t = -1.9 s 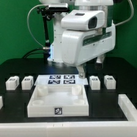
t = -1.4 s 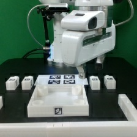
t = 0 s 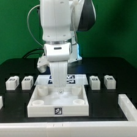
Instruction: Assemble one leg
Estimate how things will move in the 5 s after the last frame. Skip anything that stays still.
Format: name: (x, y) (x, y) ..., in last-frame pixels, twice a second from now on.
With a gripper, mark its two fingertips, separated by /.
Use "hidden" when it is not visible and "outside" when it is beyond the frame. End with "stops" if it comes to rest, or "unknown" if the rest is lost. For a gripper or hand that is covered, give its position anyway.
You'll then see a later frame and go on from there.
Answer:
white square tabletop: (59, 101) (59, 101) (59, 102) (69, 105) (87, 108) (97, 110) stops
gripper: (61, 92)/(60, 84) (60, 94)/(60, 86) (60, 90)/(60, 90) (64, 93)/(64, 92) (89, 98)/(89, 97) (91, 100)/(91, 99) (92, 103)/(89, 96) (92, 104)/(88, 95) (97, 85)/(98, 78) (104, 75)/(117, 71) (107, 78)/(125, 75)

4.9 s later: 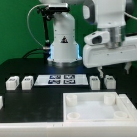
white table leg with tags: (110, 82) (110, 82) (110, 82) (110, 82) (110, 82) (111, 82) (112, 79) (112, 67) (113, 63) (111, 54) (109, 59)
gripper: (105, 77)/(123, 74) (105, 80)/(123, 77) (106, 78)/(123, 75) (105, 79)/(123, 78) (105, 82)/(123, 82) (109, 83)/(119, 82) (110, 83)/(118, 82) (110, 67)/(119, 66) (110, 61)/(119, 59) (106, 45)/(118, 44) (102, 48)/(115, 47)

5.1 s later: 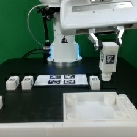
white table leg with tags: (108, 60) (115, 76) (122, 93) (123, 96) (123, 97) (122, 99) (121, 101) stops
gripper: (103, 49)/(115, 47) (113, 75)/(125, 73) (117, 85)/(129, 83) (117, 86)/(129, 84) (116, 85)/(128, 83) (115, 88)/(127, 86) (113, 92)/(128, 89) (107, 93)/(133, 88) (111, 89)/outside (112, 91)/outside (108, 98)/(135, 93)

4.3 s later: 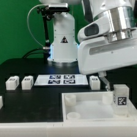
gripper: (114, 89)/outside (106, 94)/(132, 88) (112, 97)/(131, 94) (117, 95)/(129, 97) (124, 96)/(129, 101) (115, 94)/outside (111, 99)/outside (117, 99)/(131, 99) (118, 99)/(126, 102) (119, 98)/(128, 101) (109, 100)/(136, 100)

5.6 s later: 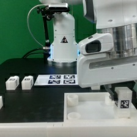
white table leg with tags: (123, 103) (121, 102) (120, 103) (123, 103) stops
gripper: (116, 99)/(133, 97) (116, 98)/(129, 97) (114, 100)/(126, 100) (120, 98)/(129, 101) (121, 97)/(129, 104) (113, 96)/outside (111, 100)/outside (117, 99)/(130, 100) (121, 98)/(126, 102) (121, 96)/(127, 104) (111, 97)/(135, 103)

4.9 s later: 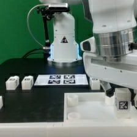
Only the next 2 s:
white square tabletop: (98, 110) (98, 110) (96, 108) (86, 105) (84, 106)
white table leg with tags: (123, 103) (123, 103) (121, 103) (109, 102) (107, 102)
gripper: (113, 96)/(134, 104) (112, 99)/outside (115, 98)/(129, 101) (104, 97)/(115, 101) (102, 96)/(117, 102)

